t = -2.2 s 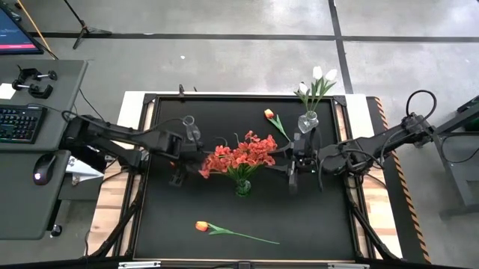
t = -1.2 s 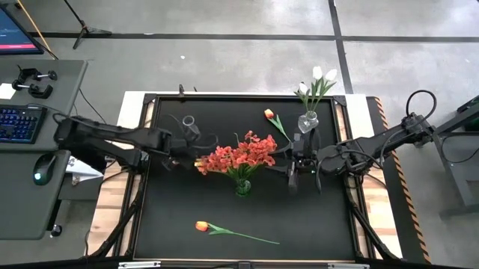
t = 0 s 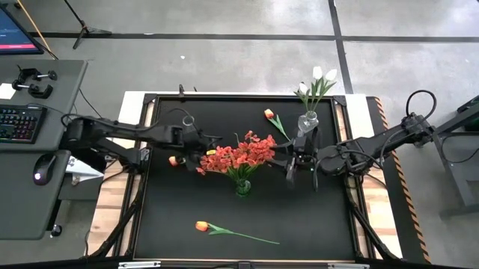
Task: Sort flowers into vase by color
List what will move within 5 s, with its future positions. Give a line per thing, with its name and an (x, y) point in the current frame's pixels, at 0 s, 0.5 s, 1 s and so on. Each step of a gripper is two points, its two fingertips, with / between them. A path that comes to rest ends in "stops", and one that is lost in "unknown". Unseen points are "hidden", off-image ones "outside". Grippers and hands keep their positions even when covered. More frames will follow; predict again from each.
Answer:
orange tulip: (199, 160) (199, 160) (199, 160) (199, 160) (198, 161) (210, 166) (210, 155) (207, 140) (201, 85) (181, 90) (161, 94)
slim clear glass vase: (192, 129) (192, 129) (192, 129) (192, 129) (192, 129) (192, 129) (186, 130) (179, 130) stops
left gripper: (222, 138)/(216, 162) (226, 141)/(212, 163) (217, 148)/(208, 165) (210, 155)/(207, 163) (209, 157)/(207, 161) (212, 154)/(211, 157) (208, 145)/(206, 148) (201, 134)/(199, 137) (202, 82)/(201, 85) (183, 90)/(182, 93) (165, 98)/(162, 100)
right gripper: (269, 148)/(266, 160) (268, 147)/(266, 161) (269, 149)/(266, 163) (269, 149)/(266, 164) (269, 149)/(266, 164) (273, 145)/(271, 161) (287, 127)/(283, 142) (302, 105)/(296, 120) (303, 104)/(296, 117) (302, 106)/(295, 119) (300, 108)/(293, 122)

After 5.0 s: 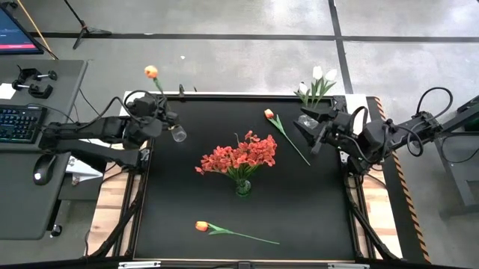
orange tulip: (161, 94) (161, 100) (167, 111) (173, 114) (177, 111) stops
left gripper: (165, 98)/(162, 100) (165, 105)/(163, 107) (167, 112)/(168, 119) (160, 104)/(162, 122) (155, 98)/(151, 117) (160, 106)/(159, 117) (176, 123)/(172, 133) (178, 153)/(169, 166) (160, 151)/(153, 161) (138, 141)/(133, 146) (121, 129)/(118, 132)
right gripper: (300, 108)/(293, 122) (300, 108)/(293, 121) (300, 108)/(293, 121) (300, 108)/(293, 121) (287, 129)/(281, 142) (261, 179)/(257, 194) (250, 219)/(246, 239) (237, 222)/(234, 240) (233, 225)/(231, 238) (232, 228)/(231, 236) (231, 235)/(231, 239)

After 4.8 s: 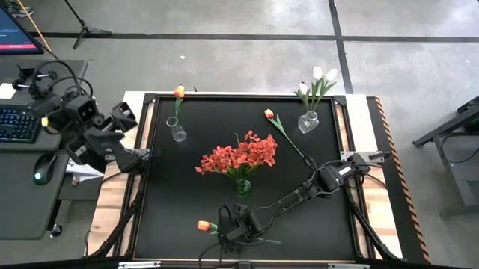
orange tulip: (231, 232) (227, 199) (217, 98) (195, 87) (184, 95) (184, 89) (182, 86) (180, 86) (179, 90) (176, 101) (174, 113)
left gripper: (125, 134)/(121, 137) (126, 121)/(123, 128) (141, 109)/(138, 124) (165, 99)/(173, 112) (159, 104)/(160, 108) (167, 95)/(167, 99) (169, 90)/(169, 93) (167, 88)/(166, 91) (170, 87)/(169, 90) (173, 89)/(172, 92) (176, 90)/(175, 93)
right gripper: (231, 230)/(231, 234) (227, 197)/(227, 201) (217, 97)/(218, 101) (194, 89)/(195, 93) (183, 96)/(184, 99) (182, 89)/(183, 92) (180, 85)/(180, 88) (177, 85)/(178, 88) (177, 89)/(177, 92) (175, 98)/(174, 102) (173, 107)/(172, 113)

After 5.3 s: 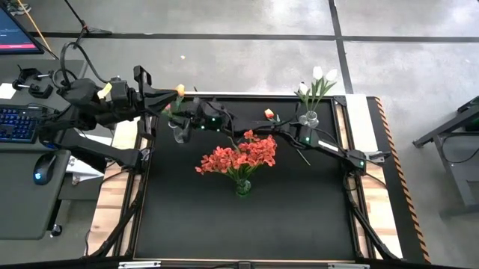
orange tulip: (284, 132) (284, 132) (284, 132) (284, 132) (284, 132) (284, 132) (284, 132) (282, 135) (276, 110) (251, 81) (215, 77)
glass vase with white tulips: (312, 102) (312, 102) (312, 102) (312, 102) (312, 99) (311, 95) stops
left gripper: (178, 91)/(177, 94) (161, 83)/(161, 86) (152, 77)/(152, 80) (154, 74)/(154, 77) (154, 71)/(154, 74) (153, 68)/(154, 71) stops
right gripper: (171, 112)/(170, 119) (192, 104)/(190, 116) (222, 101)/(220, 115) (266, 107)/(264, 119) (279, 115)/(274, 126) (284, 124)/(275, 135) (285, 130)/(279, 136) (282, 133)/(279, 136) (276, 112)/(275, 115) (251, 88)/(252, 91) (214, 86)/(214, 89)

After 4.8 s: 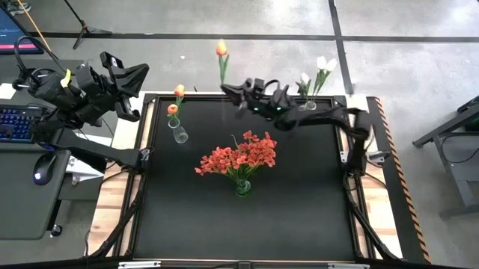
orange tulip: (222, 76) (204, 79) (187, 82) (177, 85) stops
left gripper: (147, 65)/(149, 68) (152, 69)/(154, 72) (157, 74)/(158, 77) (166, 83)/(167, 86) (175, 93)/(175, 96) (175, 96)/(175, 99) (174, 104)/(173, 107) (172, 111)/(171, 115) (169, 119)/(169, 125) (166, 126)/(166, 134) (165, 129)/(167, 139)
right gripper: (221, 85)/(222, 89) (203, 87)/(204, 90) (185, 88)/(186, 91) (176, 90)/(176, 93) (178, 92)/(179, 95) stops

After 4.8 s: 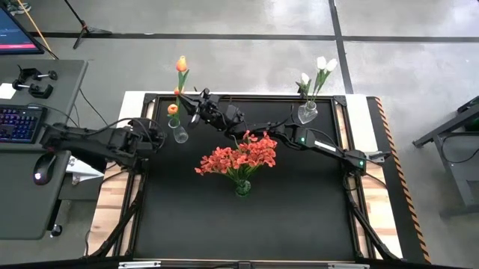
orange tulip: (180, 87) (180, 87) (180, 87) (182, 85) (183, 84) (182, 85) (180, 88) (182, 107) (183, 112) stops
left gripper: (164, 131)/(165, 140) (167, 125)/(171, 137) (169, 120)/(177, 135) (172, 120)/(179, 135) (175, 122)/(180, 136) (176, 123)/(181, 136) (175, 123)/(180, 135) (168, 117)/(175, 133) (157, 101)/(159, 124) (146, 92)/(145, 101) (139, 83)/(139, 87)
right gripper: (178, 93)/(179, 96) (177, 94)/(178, 97) (177, 94)/(177, 97) (179, 91)/(180, 94) (180, 90)/(181, 93) (179, 91)/(180, 94) (180, 92)/(178, 97) (184, 91)/(176, 102) (185, 91)/(176, 104) (181, 93)/(175, 108) (185, 93)/(182, 107)

